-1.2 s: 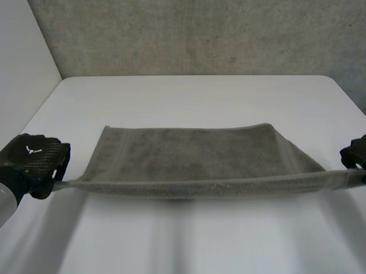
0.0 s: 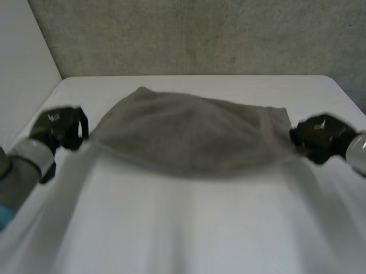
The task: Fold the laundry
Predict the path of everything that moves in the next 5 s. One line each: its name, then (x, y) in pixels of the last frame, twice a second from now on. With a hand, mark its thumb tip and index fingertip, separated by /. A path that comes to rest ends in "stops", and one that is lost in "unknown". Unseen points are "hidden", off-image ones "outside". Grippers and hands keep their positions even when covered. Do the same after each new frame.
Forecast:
gray-green towel: (192, 133) (200, 153) (208, 167) (215, 159) (217, 158) (217, 158) (226, 160) (225, 163) (202, 162) (198, 162) (193, 162)
left robot hand: (78, 146)/(86, 137) (74, 166)/(81, 160) (76, 177)/(82, 170) (103, 144)/(110, 129) (112, 139)/(123, 93) (112, 148)/(120, 95) (116, 157)/(120, 102) (116, 159)/(120, 104) (118, 163)/(122, 107) (121, 166)/(127, 110) (124, 167)/(129, 111)
right robot hand: (306, 154)/(295, 143) (334, 164)/(319, 152) (353, 169)/(336, 156) (337, 154)/(323, 134) (330, 149)/(313, 107) (332, 165)/(317, 135) (329, 183)/(316, 170) outside (185, 191)/(170, 169) (241, 195)/(222, 157) (178, 157)/(168, 141)

